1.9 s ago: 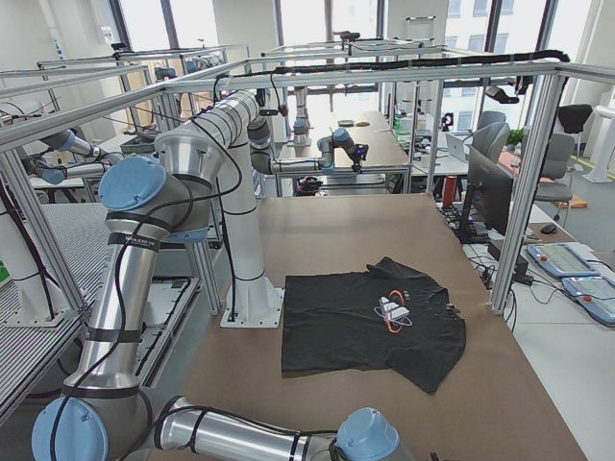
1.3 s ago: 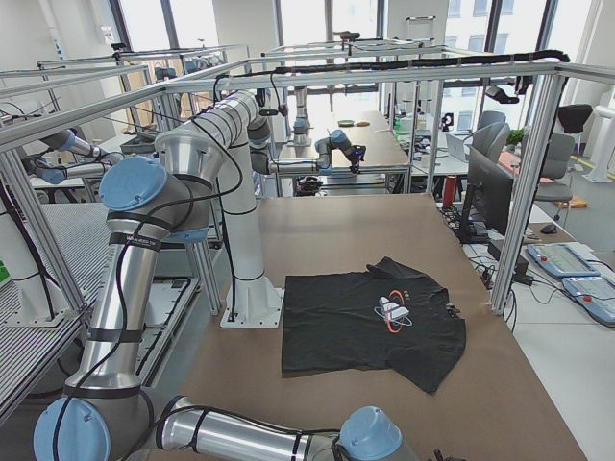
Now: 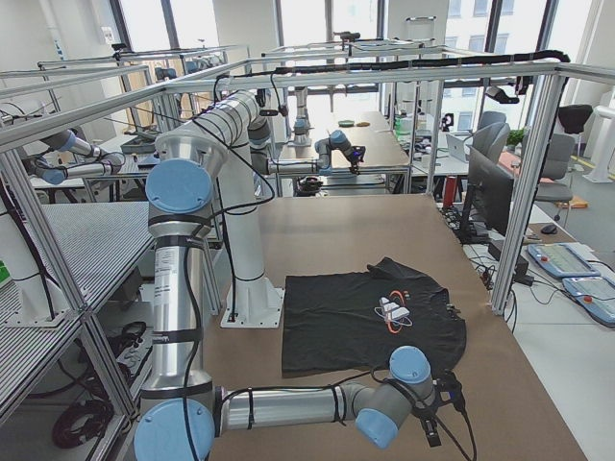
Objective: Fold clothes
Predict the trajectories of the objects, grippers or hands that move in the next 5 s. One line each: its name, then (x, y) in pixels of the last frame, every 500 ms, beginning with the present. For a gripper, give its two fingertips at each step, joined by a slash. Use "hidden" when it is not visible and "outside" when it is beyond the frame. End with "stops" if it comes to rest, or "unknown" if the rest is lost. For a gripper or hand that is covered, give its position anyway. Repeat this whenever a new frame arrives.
left gripper: (431, 447)/(441, 445) (430, 431)/(439, 430) (429, 416)/(436, 415) (428, 401)/(434, 400) (427, 391)/(432, 390) (427, 381)/(429, 380) (419, 356)/(422, 355) (413, 333)/(416, 332) (408, 330)/(411, 329) (404, 328)/(407, 327) (404, 328)/(406, 327)
right gripper: (353, 175)/(357, 175) (353, 175)/(357, 175) (353, 175)/(357, 175) (353, 175)/(357, 175) (353, 175)/(357, 175) (353, 175)/(358, 175) (353, 175)/(358, 175) (354, 176)/(359, 176) (355, 178)/(359, 178) (356, 180)/(360, 181) (364, 188)/(370, 186)

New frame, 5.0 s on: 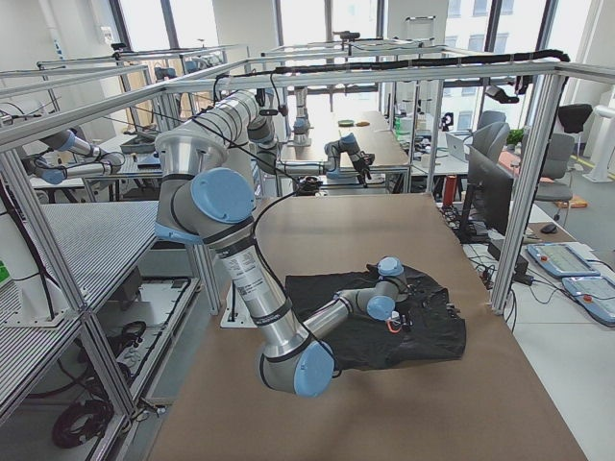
right gripper: (364, 187)/(370, 185) (374, 217)/(379, 215) (384, 245)/(387, 243) (385, 253)/(388, 252) (385, 258)/(388, 256) (384, 256)/(387, 256) (384, 252)/(387, 252) (388, 260)/(391, 259) (392, 267)/(395, 266) (396, 274)/(399, 273) (402, 280)/(405, 279)

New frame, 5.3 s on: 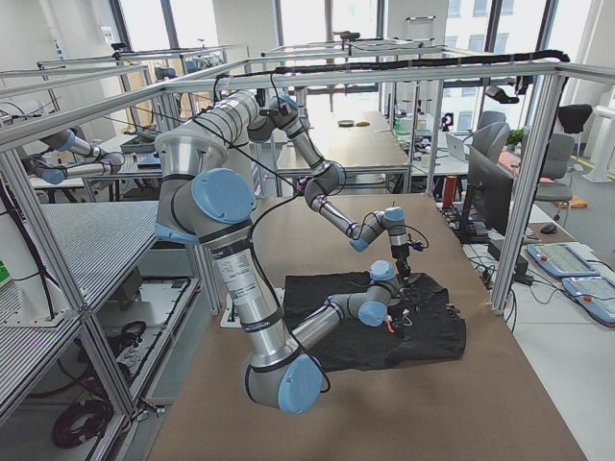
left gripper: (402, 337)/(405, 336) (400, 338)/(407, 336) (378, 340)/(386, 338) (341, 341)/(348, 341) (308, 345)/(315, 347) (291, 359)/(298, 360) (283, 367)/(289, 368) (283, 370)/(286, 371) (281, 363)/(284, 364) (280, 355)/(283, 356) (280, 351)/(283, 352)
right gripper: (406, 284)/(408, 283) (407, 284)/(412, 283) (393, 279)/(400, 279) (367, 271)/(375, 272) (347, 264)/(355, 267) (347, 263)/(355, 266) (347, 262)/(356, 265) (347, 262)/(356, 265) (341, 262)/(349, 265) (321, 265)/(329, 268) (290, 275)/(297, 277)

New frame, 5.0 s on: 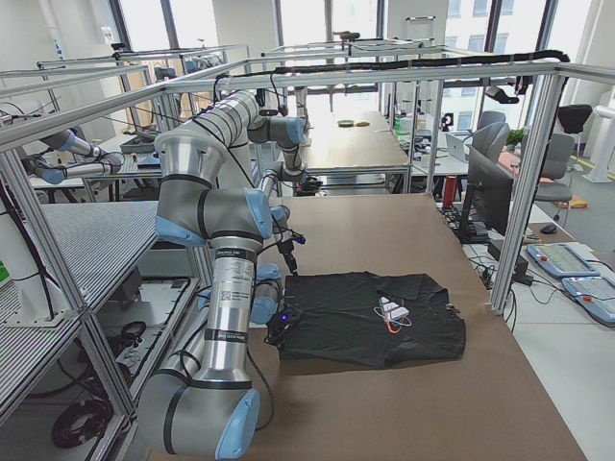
black printed T-shirt: (372, 319) (372, 319) (372, 319) (372, 319) (371, 317) (371, 314) (376, 313) (386, 314) (397, 314) (403, 315) (406, 315)
left gripper: (280, 352)/(283, 352) (280, 351)/(283, 352) (280, 350)/(283, 351) (280, 350)/(283, 351) (278, 343)/(281, 344) (277, 332)/(280, 333) (292, 328)/(295, 329) (327, 326)/(330, 326) (370, 328)/(373, 328) (404, 335)/(406, 335) (421, 339)/(424, 339)
right gripper: (290, 275)/(297, 277) (286, 275)/(292, 276) (285, 274)/(290, 275) (286, 273)/(289, 273) (291, 266)/(294, 266) (299, 256)/(302, 256) (312, 250)/(315, 250) (335, 241)/(338, 241) (361, 236)/(364, 236) (383, 241)/(386, 240) (394, 247)/(397, 246)

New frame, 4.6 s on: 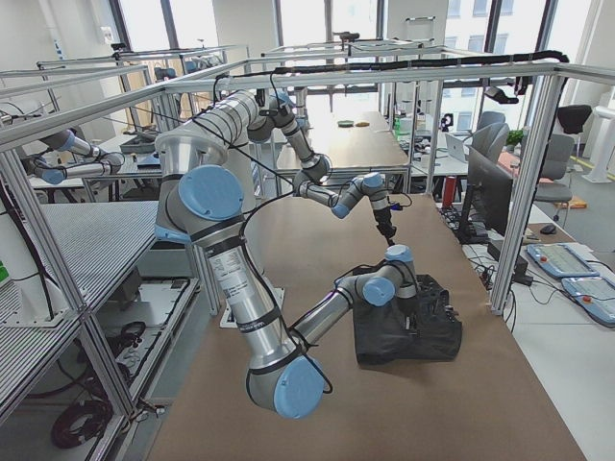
black printed T-shirt: (405, 315) (407, 315) (409, 315) (411, 315) (412, 316) (412, 317) (412, 318) (412, 318) (412, 317) (412, 317) (388, 318)
left gripper: (412, 337)/(415, 337) (424, 339)/(427, 339) (435, 342)/(438, 341) (441, 345)/(445, 344) (419, 352)/(423, 351) (397, 359)/(402, 358) (376, 366)/(381, 364) (374, 364)/(378, 362) (372, 362)/(376, 361) (370, 360)/(373, 359) (344, 330)/(347, 328)
right gripper: (389, 242)/(392, 241) (396, 248)/(399, 247) (403, 254)/(406, 253) (410, 259)/(413, 258) (412, 256)/(418, 256) (415, 253)/(422, 254) stops

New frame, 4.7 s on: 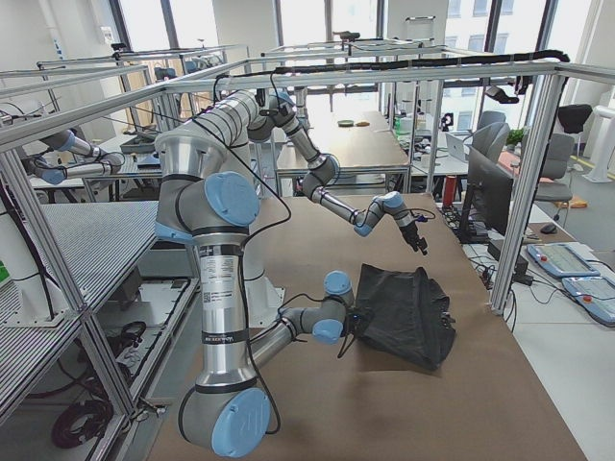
black printed T-shirt: (405, 314) (372, 322) (350, 327) (350, 327) (351, 326) (356, 321) (362, 316) (373, 311) (397, 308) (403, 308) (403, 309)
left gripper: (357, 335)/(360, 334) (331, 324)/(334, 323) (316, 317)/(319, 315) (325, 317)/(328, 315) (332, 317)/(334, 315) stops
right gripper: (416, 252)/(426, 255) (411, 250)/(420, 253) (399, 252)/(409, 255) (376, 260)/(383, 263) (359, 266)/(365, 269) (369, 262)/(374, 263) (379, 258)/(383, 258) (400, 257)/(402, 256) (440, 262)/(443, 261) (450, 265)/(453, 264) (448, 264)/(453, 264)

